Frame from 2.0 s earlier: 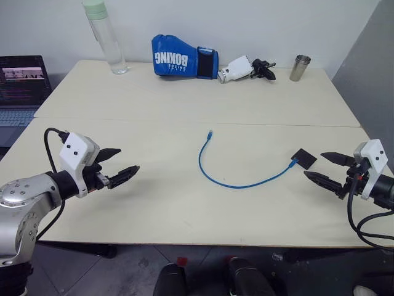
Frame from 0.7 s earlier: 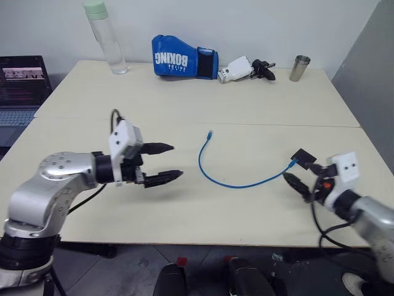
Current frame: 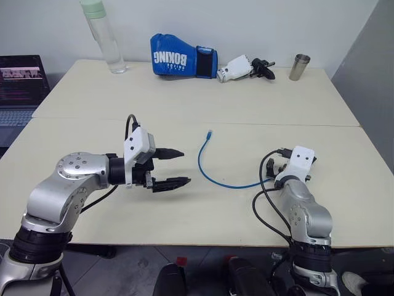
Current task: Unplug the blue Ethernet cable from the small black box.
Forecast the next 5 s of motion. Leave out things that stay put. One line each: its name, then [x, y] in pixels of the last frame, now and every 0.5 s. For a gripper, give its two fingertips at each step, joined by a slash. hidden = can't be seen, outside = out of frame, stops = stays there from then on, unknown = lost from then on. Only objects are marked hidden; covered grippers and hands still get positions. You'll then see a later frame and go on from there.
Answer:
small black box: [303, 158] hidden [272, 142] [204, 136] [185, 144] [182, 147] [182, 147] [183, 149] [185, 152] [189, 154] [191, 157]
blue Ethernet cable: [236, 171] [235, 171] [229, 171] [212, 170] [209, 171] [209, 171] [209, 172] [210, 172] [211, 173] stops
left gripper: [185, 154]/[191, 179] [183, 156]/[190, 181] [178, 152]/[186, 173] [170, 145]/[177, 156] [173, 144]/[180, 153] [179, 146]/[184, 153] [182, 149]/[184, 153] [183, 151]/[186, 156] [185, 153]/[187, 158] [187, 155]/[190, 162] [189, 158]/[191, 165]
right gripper: [297, 159]/[271, 158] [290, 159]/[285, 160] [272, 152]/[268, 153] [218, 142]/[217, 146] [202, 146]/[203, 152] [199, 148]/[199, 154] [200, 149]/[200, 156] [204, 150]/[203, 162] [208, 151]/[207, 168] [206, 152]/[203, 167] [201, 155]/[199, 171]

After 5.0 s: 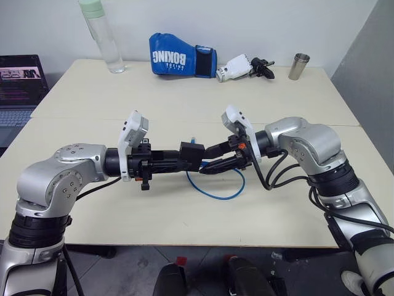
small black box: [191, 157] [190, 157] [190, 159] [190, 161] [190, 162] [190, 163] [190, 163] [188, 162] [185, 160] [175, 153] [175, 151]
blue Ethernet cable: [214, 175] [213, 175] [214, 177] [214, 177] [214, 177] [214, 178] [214, 178] [214, 178] [221, 177] [234, 174] [232, 174]
left gripper: [189, 158]/[191, 165] [188, 158]/[190, 165] [187, 160]/[190, 166] [187, 161]/[190, 168] [187, 162]/[190, 169] [187, 164]/[189, 171] [187, 164]/[189, 171] [186, 163]/[188, 170] [182, 161]/[185, 168] [174, 154]/[177, 160] [173, 153]/[177, 158]
right gripper: [201, 155]/[199, 171] [201, 160]/[199, 169] [201, 163]/[199, 170] [201, 163]/[199, 173] [201, 161]/[198, 172] [200, 162]/[198, 173] [199, 162]/[198, 173] [199, 165]/[196, 173] [216, 162]/[215, 167] [251, 142]/[253, 145] [251, 136]/[257, 144]

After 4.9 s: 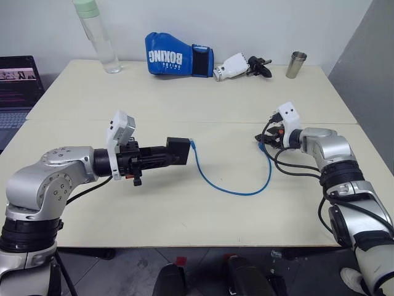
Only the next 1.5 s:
small black box: [178, 151] [162, 150] [146, 148] [136, 147]
left gripper: [177, 153]/[179, 158] [159, 151]/[166, 156] [142, 149]/[154, 154] [127, 149]/[148, 153]
right gripper: [255, 136]/[262, 142] [234, 136]/[236, 148] [214, 135]/[210, 154] [201, 134]/[193, 157]

